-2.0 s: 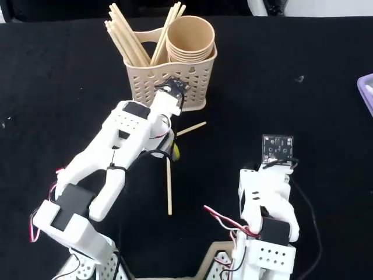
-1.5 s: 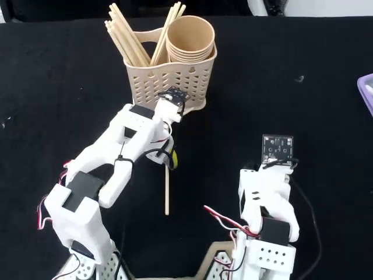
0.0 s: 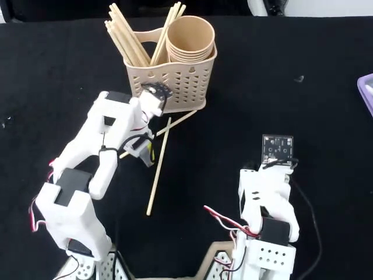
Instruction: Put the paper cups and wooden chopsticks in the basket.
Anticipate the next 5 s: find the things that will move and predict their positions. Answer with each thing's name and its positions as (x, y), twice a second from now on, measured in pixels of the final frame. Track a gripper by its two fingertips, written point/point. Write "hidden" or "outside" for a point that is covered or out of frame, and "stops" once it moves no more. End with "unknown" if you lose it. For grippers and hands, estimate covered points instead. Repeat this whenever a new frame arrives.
wooden chopstick: (157, 134) (157, 134) (157, 134) (157, 134) (157, 134) (162, 142) (157, 215) (156, 232) (156, 232) (139, 231) (138, 219)
left gripper: (135, 153)/(150, 164) (143, 170)/(156, 182) (129, 155)/(142, 163) (125, 155)/(134, 161) (121, 156)/(127, 159) (122, 161)/(126, 163) (127, 178)/(132, 181) (125, 180)/(138, 186) (131, 184)/(152, 189) (131, 186)/(142, 187) (140, 176)/(145, 176)

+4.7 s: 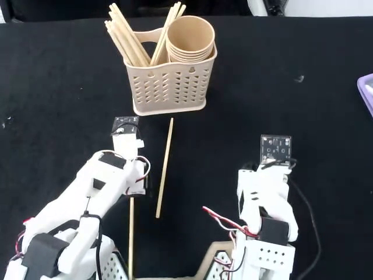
wooden chopstick: (165, 168) (165, 168) (165, 168) (165, 168) (165, 168) (161, 167) (158, 146) (155, 120) (153, 94) (150, 75) (147, 57)
wooden chopstick: (131, 230) (142, 211) (152, 193) (153, 188) (153, 188) (151, 188) (149, 167) (147, 140) (145, 113) (145, 91) (145, 71)
left gripper: (131, 186)/(135, 187) (147, 169)/(151, 170) (163, 152)/(168, 153) (166, 148)/(185, 152) (159, 164)/(178, 169) (157, 167)/(166, 170) (153, 150)/(160, 150) (149, 128)/(156, 126) (144, 106)/(152, 103) (141, 77)/(150, 75) (139, 47)/(149, 45)

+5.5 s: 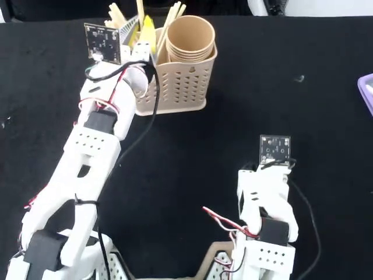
wooden chopstick: (144, 40) (144, 44) (145, 55) (133, 61) stops
wooden chopstick: (145, 51) (145, 52) (145, 58) (132, 64) stops
left gripper: (138, 16)/(147, 16) (139, 24)/(149, 24) (130, 20)/(152, 21) (118, 0)/(145, 0) (103, 29)/(130, 32) (88, 126)/(96, 127) (100, 169)/(105, 170) (111, 182)/(115, 183) stops
right gripper: (258, 180)/(262, 180) (258, 180)/(262, 180) (258, 180)/(262, 180) (258, 180)/(262, 180) (258, 180)/(262, 180) (258, 180)/(262, 180) (258, 180)/(262, 180) (252, 180)/(257, 180) (249, 180)/(254, 180) (249, 180)/(254, 180) (247, 189)/(252, 189)

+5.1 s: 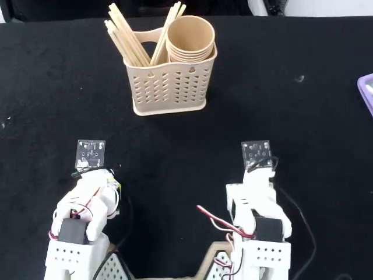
left gripper: (111, 182)/(115, 183) (110, 187)/(115, 188) (110, 191)/(114, 192) stops

